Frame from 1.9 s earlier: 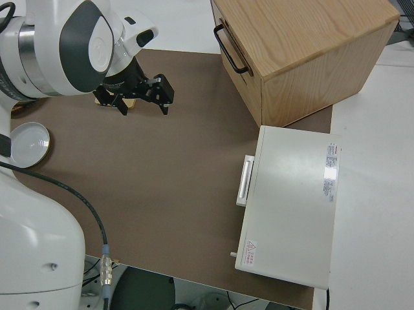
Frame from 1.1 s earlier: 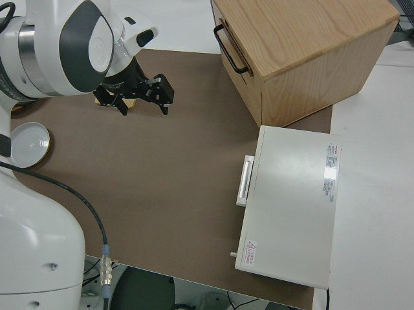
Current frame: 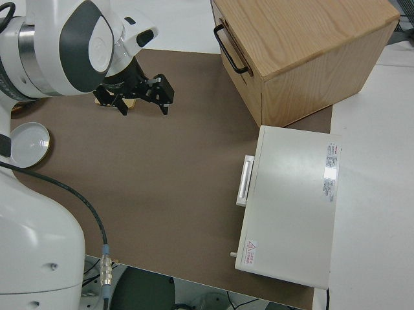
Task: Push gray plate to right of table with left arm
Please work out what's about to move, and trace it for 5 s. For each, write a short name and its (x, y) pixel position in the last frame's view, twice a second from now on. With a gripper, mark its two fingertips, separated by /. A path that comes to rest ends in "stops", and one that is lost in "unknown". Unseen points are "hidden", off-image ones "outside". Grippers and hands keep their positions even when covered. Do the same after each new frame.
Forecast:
gray plate: (27, 145) (27, 145) (27, 145) (27, 145) (27, 145) (28, 145) (28, 145) (29, 146) (30, 146) (30, 147) (51, 151)
left gripper: outside outside outside outside outside outside (15, 150)/(12, 154) (14, 150)/(12, 153) (13, 149)/(11, 153) (14, 150)/(12, 153) (34, 155)/(32, 158)

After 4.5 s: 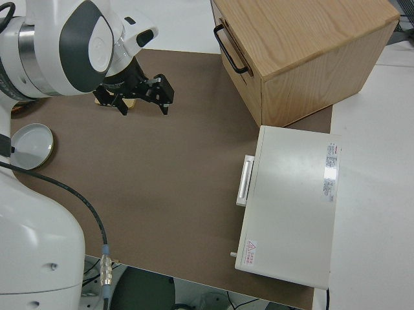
gray plate: (30, 147) (53, 151) (75, 156) (97, 161) (122, 168) (148, 175) (157, 179) (158, 180) stops
left gripper: (14, 150)/(12, 153) (35, 155)/(34, 158) (57, 160)/(55, 164) (78, 166)/(77, 169) (103, 174)/(102, 177) (128, 183)/(127, 186) (134, 180)/(126, 185) (130, 173)/(113, 180) (126, 166)/(100, 174) (93, 143)/(65, 149) (56, 118)/(27, 120)

